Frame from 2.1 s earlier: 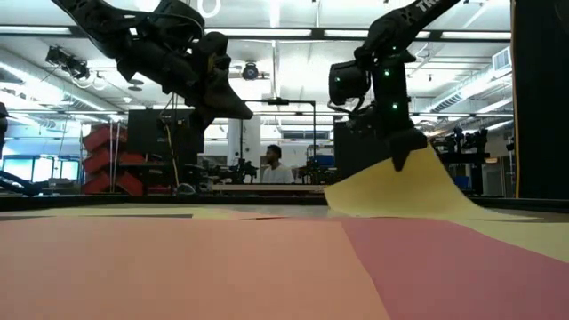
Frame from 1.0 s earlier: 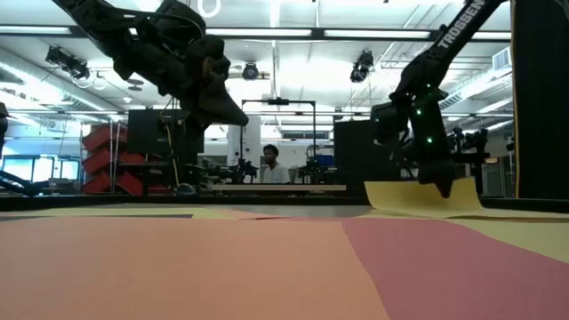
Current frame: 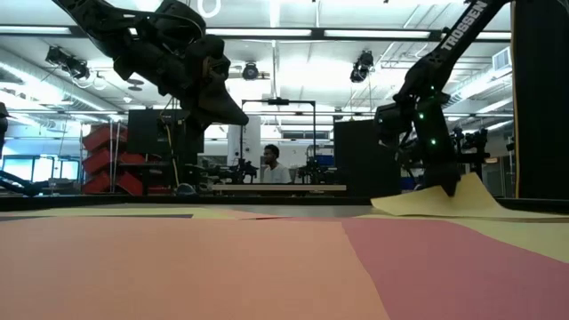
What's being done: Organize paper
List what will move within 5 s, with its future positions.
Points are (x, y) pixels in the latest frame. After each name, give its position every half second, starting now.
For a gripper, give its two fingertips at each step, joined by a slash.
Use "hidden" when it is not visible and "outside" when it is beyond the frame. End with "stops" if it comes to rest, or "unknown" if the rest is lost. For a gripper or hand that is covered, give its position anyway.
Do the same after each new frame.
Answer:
yellow paper sheet: (445, 203) (453, 211) (453, 211) (453, 211) (459, 212) stops
robot's left gripper: (248, 123)/(248, 123) (248, 123)/(248, 123) (249, 120)/(249, 120) (249, 121)/(249, 121) (249, 121)/(249, 121) (249, 122)/(249, 122) (249, 122)/(249, 122) (249, 122)/(249, 122) (250, 124)/(250, 124) (260, 164)/(260, 164) (271, 151)/(271, 151)
robot's right gripper: (449, 192)/(449, 184) (430, 164)/(433, 158) (406, 178)/(407, 178) (435, 208)/(435, 208) (449, 212)/(449, 212) (454, 209)/(454, 209) (447, 207)/(447, 207) (456, 209)/(456, 209) (450, 207)/(450, 207) (446, 207)/(446, 207) (429, 198)/(429, 198)

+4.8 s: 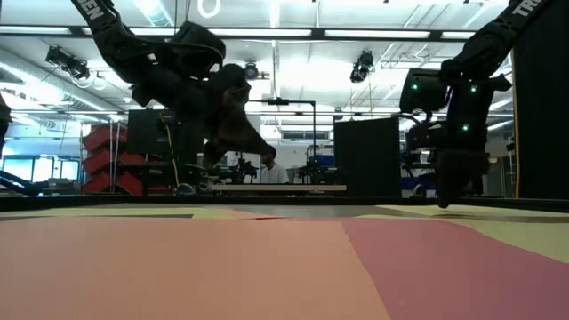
robot's left gripper: (271, 152)/(271, 152) (268, 136)/(268, 136) (216, 61)/(216, 61) (211, 54)/(211, 54) (214, 66)/(214, 66) (217, 78)/(217, 78) (217, 78)/(217, 78) (217, 78)/(217, 78) (219, 76)/(219, 76) (218, 79)/(218, 79) (219, 81)/(219, 81)
robot's right gripper: (440, 206)/(440, 206) (411, 178)/(411, 178) (410, 141)/(410, 141) (442, 163)/(442, 163) (454, 206)/(454, 206) (445, 208)/(445, 208) (446, 207)/(446, 207) (429, 180)/(429, 180) (394, 193)/(394, 193) (382, 201)/(382, 201) (392, 203)/(392, 203)

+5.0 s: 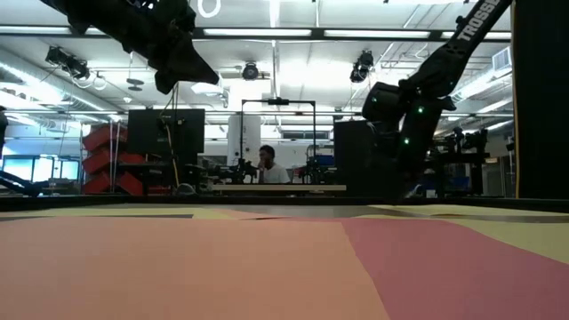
robot's left gripper: (219, 81)/(219, 81) (219, 81)/(219, 81) (219, 82)/(219, 82) (219, 79)/(219, 79) (224, 71)/(224, 71) (232, 53)/(232, 53) (236, 44)/(236, 44) (237, 39)/(237, 39) (220, 91)/(220, 91) (217, 165)/(217, 165) (214, 171)/(215, 167)
robot's right gripper: (392, 203)/(392, 203) (402, 204)/(402, 204) (393, 181)/(393, 181) (384, 173)/(384, 173) (379, 173)/(379, 172) (343, 158)/(343, 158) (324, 139)/(325, 141) (285, 169)/(288, 170) (274, 186)/(276, 184) (276, 187)/(278, 185) (284, 193)/(285, 191)

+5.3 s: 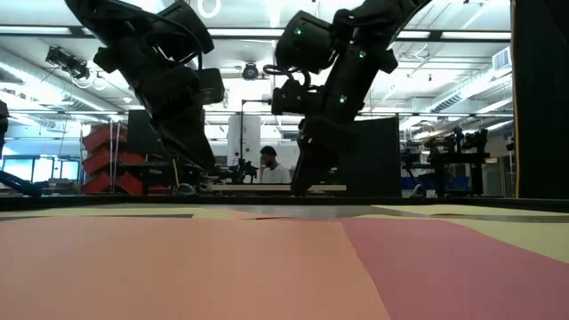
orange paper sheet: (180, 266) (180, 266) (180, 266) (180, 266) (180, 266) (180, 266) (180, 266) (163, 262) (158, 260) (188, 264) (188, 264)
pink paper sheet: (436, 269) (436, 269) (436, 269) (436, 269) (436, 269) (436, 269) (436, 269) (417, 269) (408, 269) (436, 268) (436, 268)
yellow paper sheet: (507, 236) (507, 236) (507, 236) (507, 236) (507, 236) (507, 236) (507, 236) (498, 239) (494, 240) (505, 236) (504, 236)
robot's left gripper: (212, 171)/(213, 165) (211, 168)/(210, 161) (227, 141)/(220, 129) (234, 151)/(225, 140) (256, 154)/(245, 141) (248, 173)/(237, 162) (249, 198)/(238, 191) (194, 236)/(179, 237) (205, 215)/(192, 214) (270, 158)/(262, 149) (289, 183)/(281, 178)
robot's right gripper: (297, 193)/(296, 189) (358, 206)/(357, 203) (420, 197)/(420, 195) (496, 184)/(503, 177) (561, 192)/outside outside (567, 201)/outside (567, 203)/outside outside outside outside

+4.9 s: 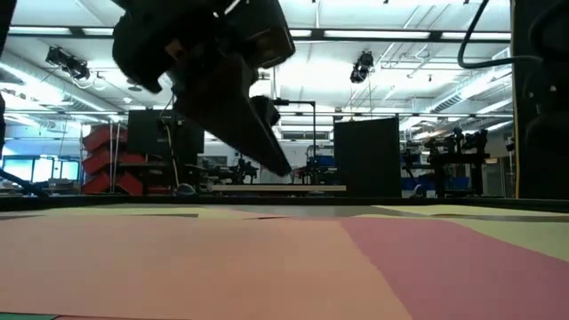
yellow paper sheet: (505, 236) (501, 236) (500, 236) (494, 235) (484, 235) (473, 234) stops
robot's left gripper: (288, 176)/(279, 169) (285, 198)/(276, 193) (287, 197)/(278, 192) (293, 192)/(285, 187) (294, 192)/(287, 187) (272, 170)/(264, 168) (227, 92)/(224, 87) (182, 152)/(184, 150) (178, 172)/(179, 170) (177, 177)/(179, 178) (172, 209)/(177, 211)
robot's right gripper: outside outside (551, 229)/outside (504, 215)/(537, 231) (460, 197)/(487, 214) (444, 177)/(467, 192) (356, 131)/(373, 143) (307, 133)/(322, 144) (284, 161)/(295, 171) (254, 161)/(264, 168) (251, 162)/(259, 169)

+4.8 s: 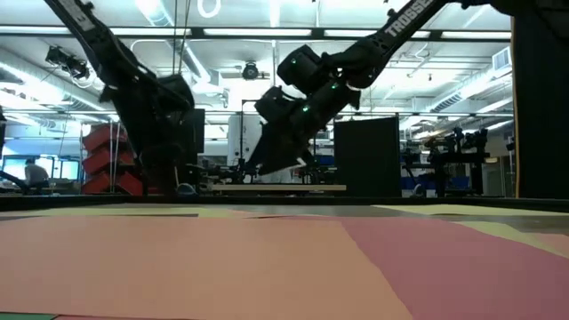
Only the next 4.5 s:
yellow paper sheet: (124, 212) (124, 212) (129, 211) (145, 210) (147, 210) (147, 210) (148, 210) (161, 210) (171, 210) (171, 210)
robot's left gripper: (170, 201)/(173, 202) (175, 206)/(180, 207) (180, 204)/(183, 206) (180, 195)/(187, 204) (183, 187)/(189, 190) (165, 201)/(171, 201) (175, 208)/(182, 205) (199, 201)/(207, 198) (201, 201)/(209, 198) (131, 199)/(134, 200)
robot's right gripper: (249, 165)/(258, 172) (252, 163)/(260, 169) (251, 164)/(259, 169) (252, 165)/(261, 169) (254, 176)/(258, 176) (251, 184)/(250, 176) (248, 179)/(252, 177) (249, 175)/(258, 177) (253, 176)/(262, 179) (259, 183)/(267, 185)

